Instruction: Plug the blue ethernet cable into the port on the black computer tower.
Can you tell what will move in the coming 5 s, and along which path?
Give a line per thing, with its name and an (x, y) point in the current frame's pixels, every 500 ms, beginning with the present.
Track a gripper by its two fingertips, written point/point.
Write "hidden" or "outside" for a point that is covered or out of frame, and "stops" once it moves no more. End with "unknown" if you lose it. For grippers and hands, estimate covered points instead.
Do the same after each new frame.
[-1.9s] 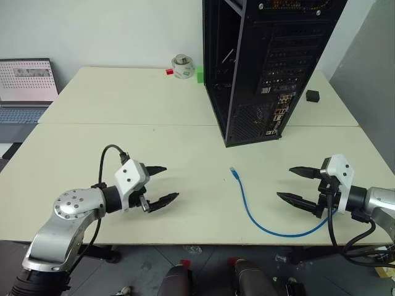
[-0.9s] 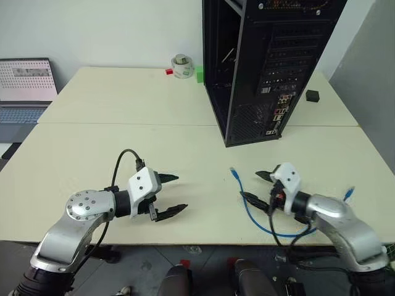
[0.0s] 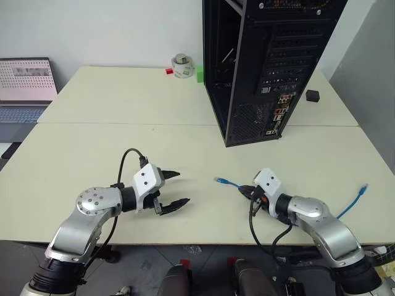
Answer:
blue ethernet cable: (294, 223) (281, 207) (277, 207) (277, 208) (276, 214) (279, 217) stops
left gripper: (180, 174)/(190, 199) (193, 174)/(200, 200) (199, 183)/(201, 197) (198, 186)/(200, 193) (202, 186)/(203, 194) (211, 182)/(209, 190) (211, 181)/(209, 189) (212, 180)/(209, 188) stops
right gripper: (239, 186)/(238, 189) (226, 184)/(225, 188) (222, 187)/(221, 191) (223, 186)/(222, 193) (224, 182)/(221, 201) (218, 174)/(211, 190) (216, 176)/(211, 188) (214, 179)/(211, 186) stops

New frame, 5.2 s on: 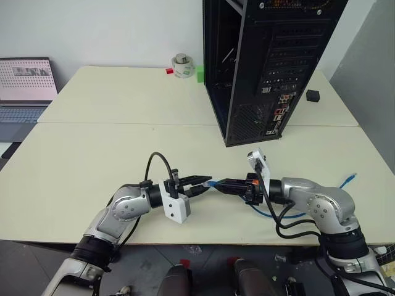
blue ethernet cable: (280, 217) (295, 206) (311, 195) (316, 193) stops
left gripper: (212, 177)/(210, 187) (220, 160)/(226, 173) (227, 142)/(239, 158) (229, 136)/(242, 151) (230, 133)/(243, 147) stops
right gripper: (216, 182)/(214, 186) (249, 154)/(246, 158) (282, 125)/(277, 129) (283, 120)/(279, 124) (285, 118)/(280, 121) (285, 118)/(281, 121) (285, 117)/(281, 121) (286, 117)/(282, 121) (288, 116)/(283, 120) (285, 117)/(280, 121) (284, 115)/(280, 119)

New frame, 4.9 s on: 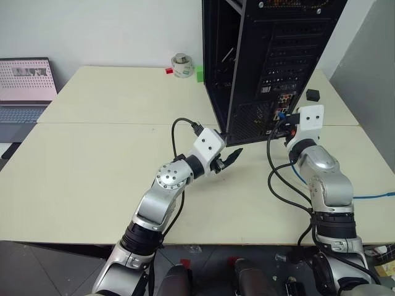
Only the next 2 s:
blue ethernet cable: (318, 192) (317, 190) stops
right gripper: (285, 116)/(280, 120) (284, 113)/(280, 118) (280, 112)/(276, 117) (281, 114)/(274, 121) (286, 118)/(274, 128)

